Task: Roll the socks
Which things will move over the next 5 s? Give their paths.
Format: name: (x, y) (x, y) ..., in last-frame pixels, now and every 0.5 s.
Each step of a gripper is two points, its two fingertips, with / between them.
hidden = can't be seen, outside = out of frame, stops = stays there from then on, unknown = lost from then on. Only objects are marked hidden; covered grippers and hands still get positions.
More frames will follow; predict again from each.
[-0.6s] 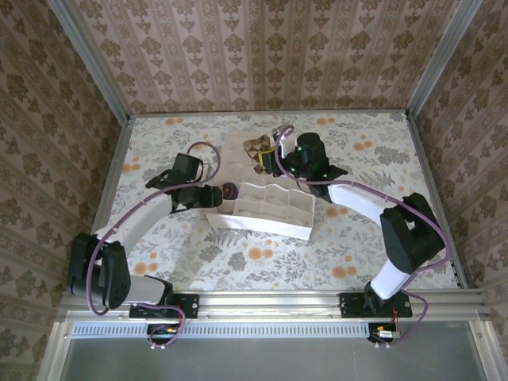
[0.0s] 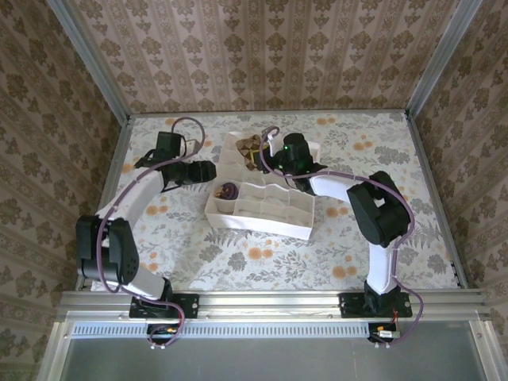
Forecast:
brown argyle sock roll: (252, 152) (251, 150) (250, 150) (244, 159) (240, 161) (238, 161) (237, 163) (242, 165) stops
white divided organizer box: (265, 183) (264, 183) (263, 183) (259, 184) (256, 185) stops
purple sock roll: (228, 191) (227, 191) (226, 190) (222, 194) (219, 197) stops
robot's left gripper: (198, 176)/(213, 174) (212, 165)/(223, 163) (217, 166)/(217, 166) (209, 171)/(210, 171) (208, 173)/(208, 173) (205, 174)/(206, 174) (205, 174)/(205, 174) (205, 174)/(205, 174) (185, 158)/(208, 154) (148, 172)/(178, 173) (143, 203)/(172, 202)
robot's right gripper: (253, 152)/(256, 151) (256, 148)/(258, 146) (251, 152)/(253, 151) (248, 159)/(250, 158) (242, 162)/(246, 159) (240, 170)/(250, 164) (240, 168)/(253, 162) (237, 159)/(247, 156) (248, 152)/(260, 147) (320, 159)/(347, 156) (342, 187)/(372, 187)

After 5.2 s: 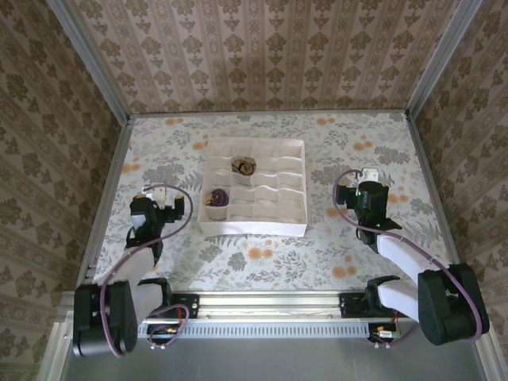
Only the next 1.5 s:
robot's left gripper: (147, 196)/(176, 197) (151, 176)/(179, 179) (158, 184)/(185, 186) (156, 177)/(183, 179)
robot's right gripper: (344, 185)/(374, 186) (337, 175)/(366, 174) (342, 175)/(370, 175) (342, 175)/(369, 175)

